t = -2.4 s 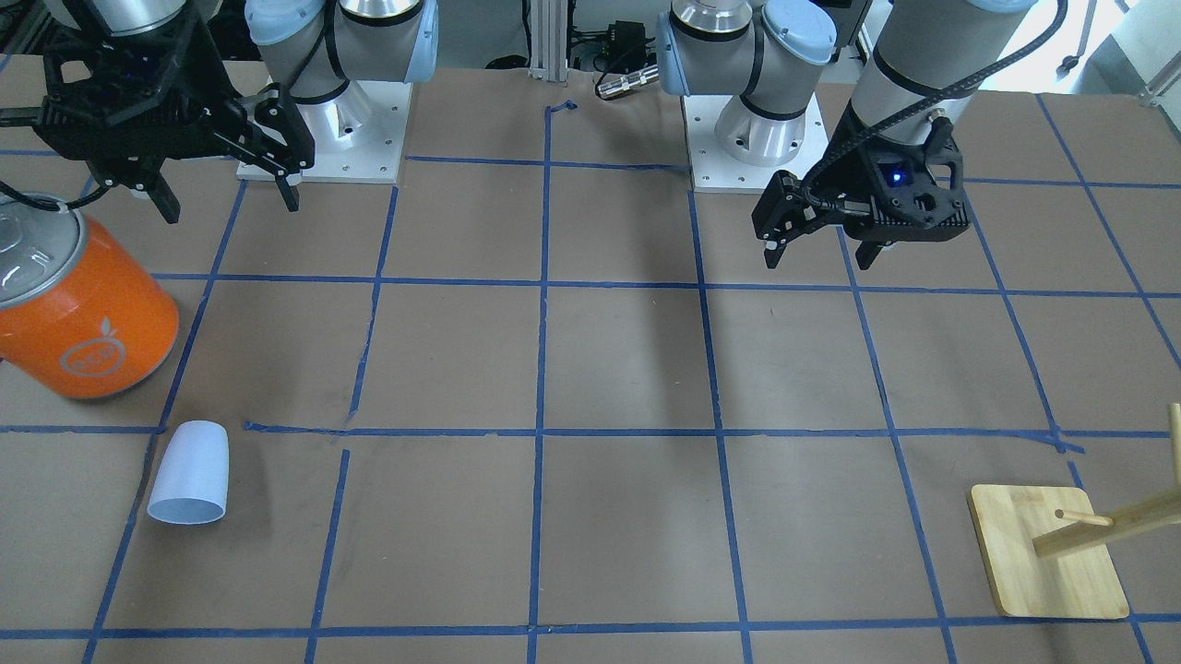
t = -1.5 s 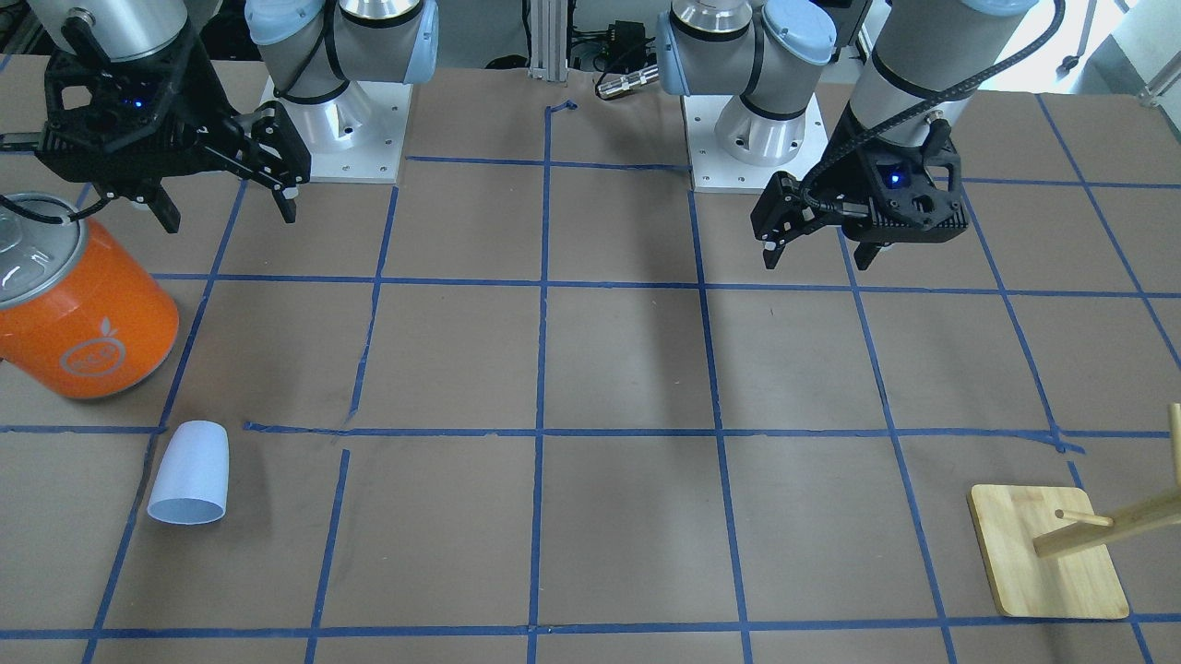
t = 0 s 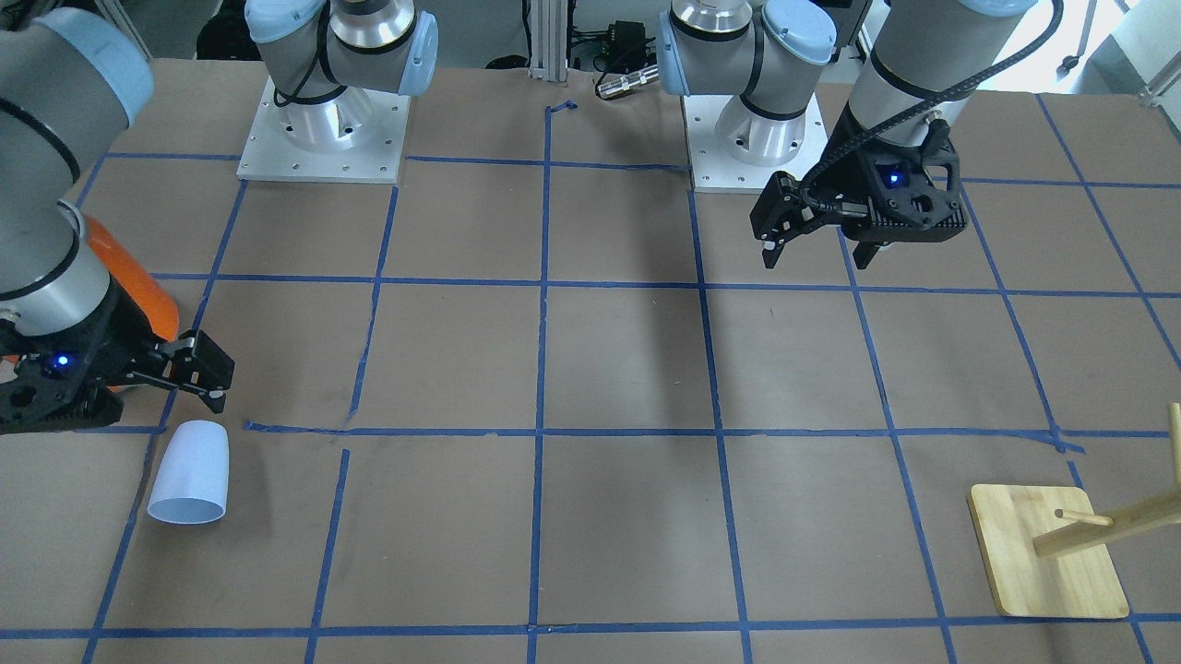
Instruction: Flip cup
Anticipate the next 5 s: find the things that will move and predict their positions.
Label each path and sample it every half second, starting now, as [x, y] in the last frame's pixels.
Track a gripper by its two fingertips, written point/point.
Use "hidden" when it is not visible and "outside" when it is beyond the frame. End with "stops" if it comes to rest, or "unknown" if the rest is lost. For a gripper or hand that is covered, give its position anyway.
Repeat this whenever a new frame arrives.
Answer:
light blue cup: [190, 472] [190, 472] [190, 472] [190, 472] [190, 472] [192, 472] [261, 476] [365, 459] [476, 431] [510, 430] [541, 431]
robot's left gripper: [853, 264]/[770, 264] [853, 264]/[770, 264] [852, 265]/[770, 265] [853, 265]/[770, 265] [852, 265]/[770, 265] [854, 264]/[771, 264] [858, 264]/[775, 265] [888, 263]/[804, 267] [906, 262]/[823, 268] stops
robot's right gripper: [218, 406]/[124, 413] [206, 453]/[121, 458] [224, 481]/[146, 488] [232, 490]/[155, 496] [229, 492]/[173, 497] [210, 492]/[191, 494] [263, 488]/[243, 493] [408, 458]/[391, 471] [505, 435]/[500, 451] [564, 424]/[565, 439] [575, 424]/[576, 438]

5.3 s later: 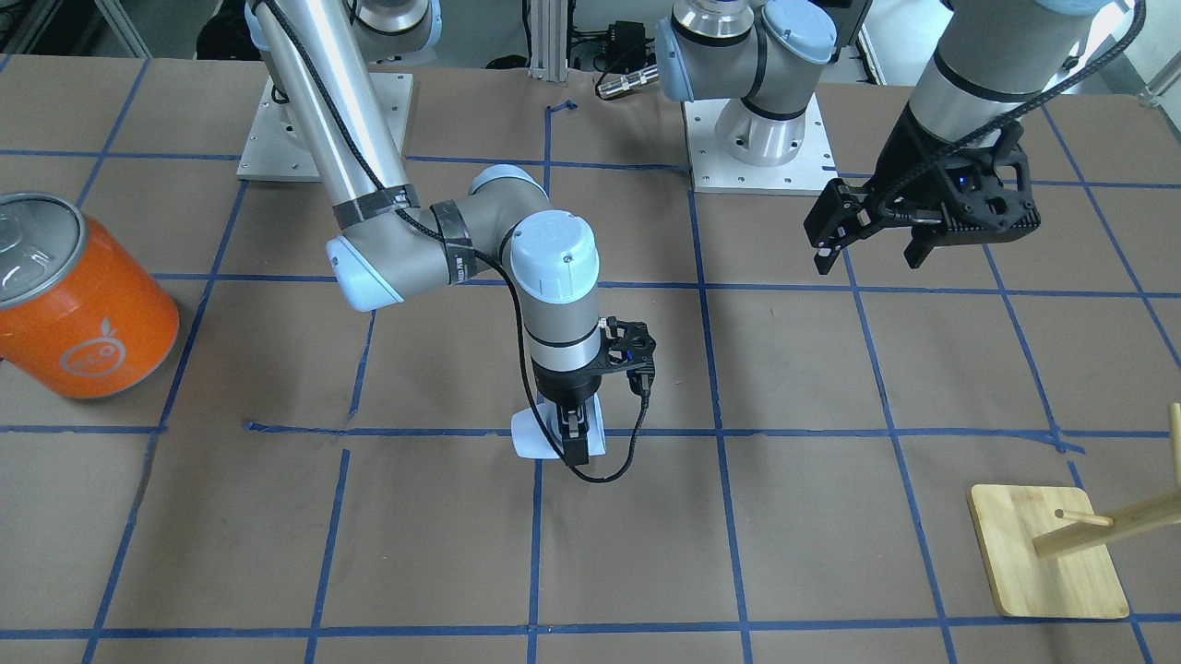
light blue cup: [557, 432] [572, 433] [579, 433] stops
robot's left gripper: [904, 263]/[822, 269] [904, 263]/[822, 269] [903, 262]/[821, 269] [901, 262]/[819, 268] [900, 263]/[818, 269] [884, 291]/[804, 291] [817, 368]/[746, 361] [720, 436]/[656, 424] [647, 452]/[588, 440] [628, 446]/[572, 435] [597, 440]/[579, 437]
robot's right gripper: [578, 430]/[579, 444] [593, 431]/[595, 446] [593, 428]/[595, 445] [600, 416]/[602, 454] [600, 408]/[603, 452] [573, 374]/[571, 420] [509, 353]/[487, 400] [426, 315]/[368, 361] [340, 256]/[247, 296] [294, 226]/[187, 255] [292, 221]/[183, 239]

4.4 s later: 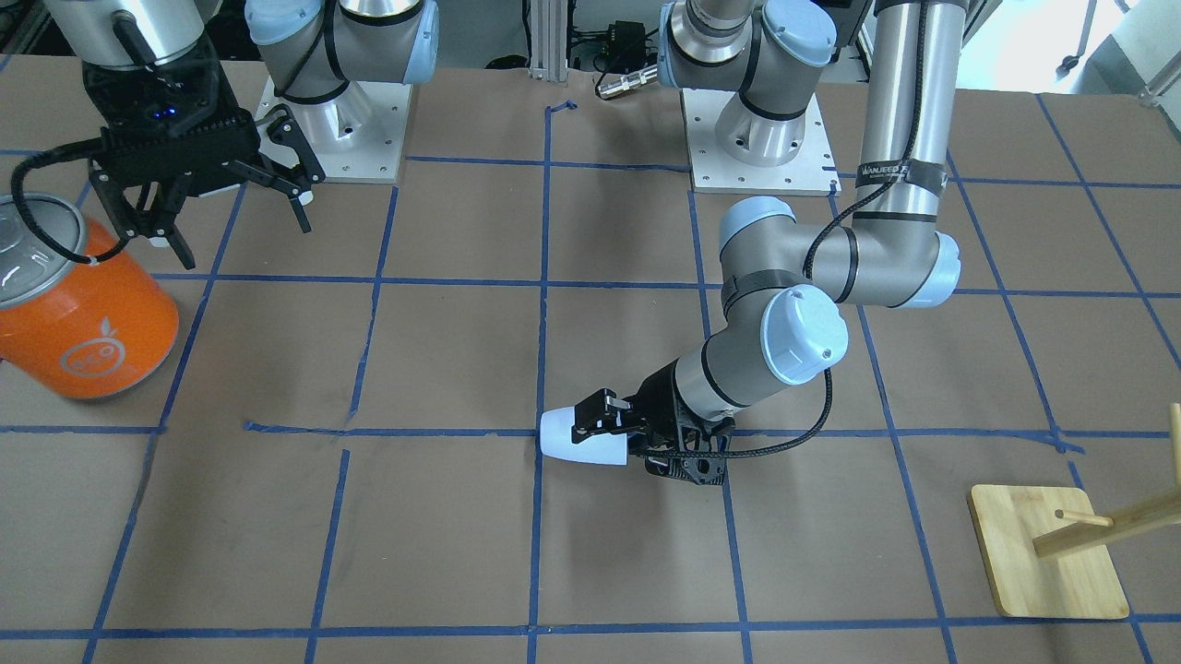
light blue cup: [585, 433] [583, 428] [659, 459] [744, 493] [828, 528] [850, 535] [861, 537] [866, 538] [864, 537] [849, 521] [847, 518]
robot's left gripper: [630, 446]/[573, 435] [600, 439]/[576, 435] [612, 458]/[607, 458] [682, 488]/[676, 489] [786, 518]/[779, 517] [829, 557]/[822, 555] [843, 552]/[836, 551] [834, 540]/[828, 539] [832, 540]/[825, 539] [842, 539]/[817, 536] [888, 491]/[803, 480]
robot's right gripper: [302, 229]/[198, 261] [289, 218]/[180, 237] [291, 234]/[184, 240] [272, 229]/[163, 230] [275, 227]/[167, 228] [279, 219]/[170, 225] [280, 217]/[170, 226] [279, 217]/[169, 225] [278, 217]/[168, 224] [278, 216]/[168, 223] [284, 206]/[176, 214]

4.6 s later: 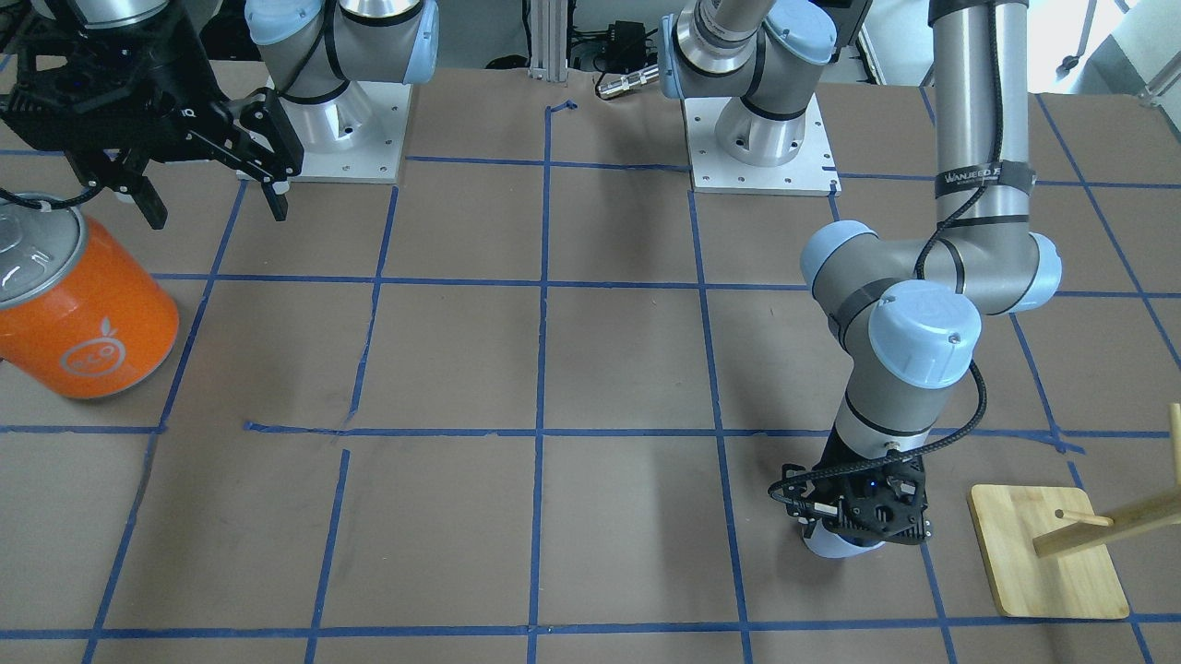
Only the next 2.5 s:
robot's left gripper: [849, 537]/[812, 532] [892, 479]/[807, 467] [928, 333]/[833, 324] [908, 240]/[816, 236] [876, 236]/[789, 233] [870, 242]/[784, 240]

